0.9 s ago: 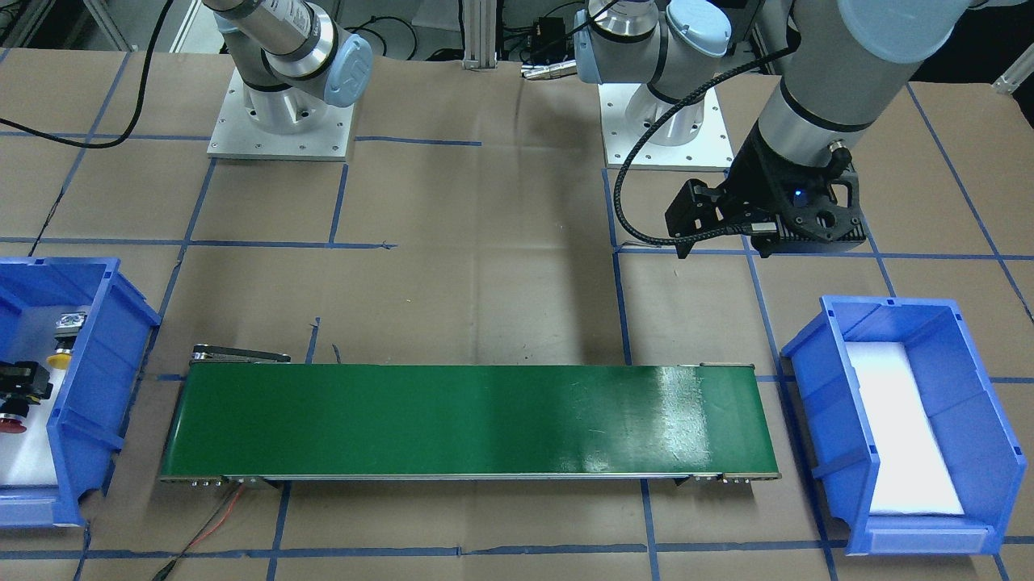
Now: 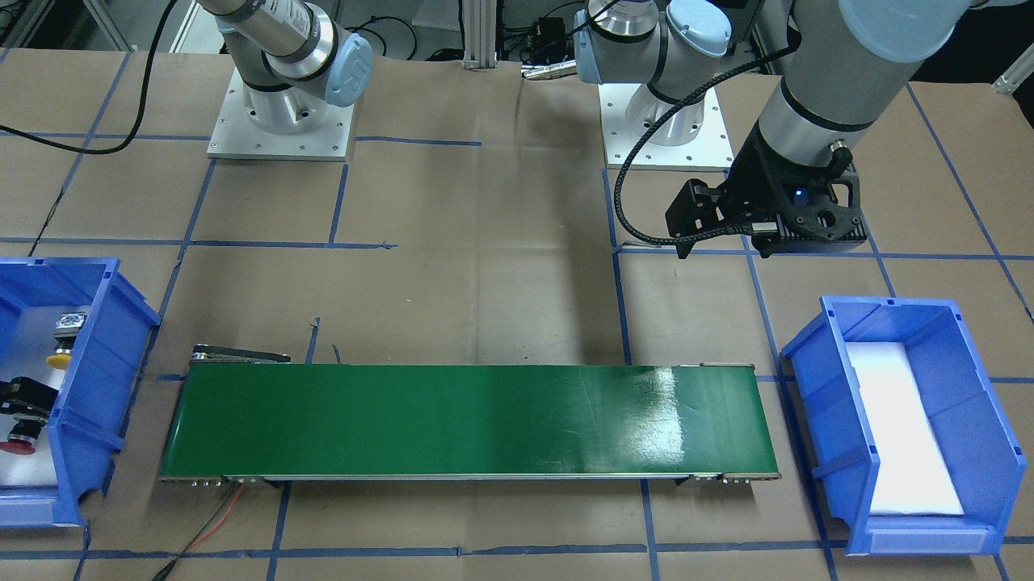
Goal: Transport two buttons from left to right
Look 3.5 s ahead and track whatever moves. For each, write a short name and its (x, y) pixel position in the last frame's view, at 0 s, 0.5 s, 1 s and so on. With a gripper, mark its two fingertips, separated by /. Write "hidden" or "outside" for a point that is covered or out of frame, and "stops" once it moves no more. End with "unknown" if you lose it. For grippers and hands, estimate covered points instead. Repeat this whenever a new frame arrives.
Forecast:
robot's right gripper: (58, 416)/outside (11, 395)/outside (44, 338)/outside (219, 303)/(131, 300) (281, 231)/(194, 230) (285, 195)/(199, 194) stops

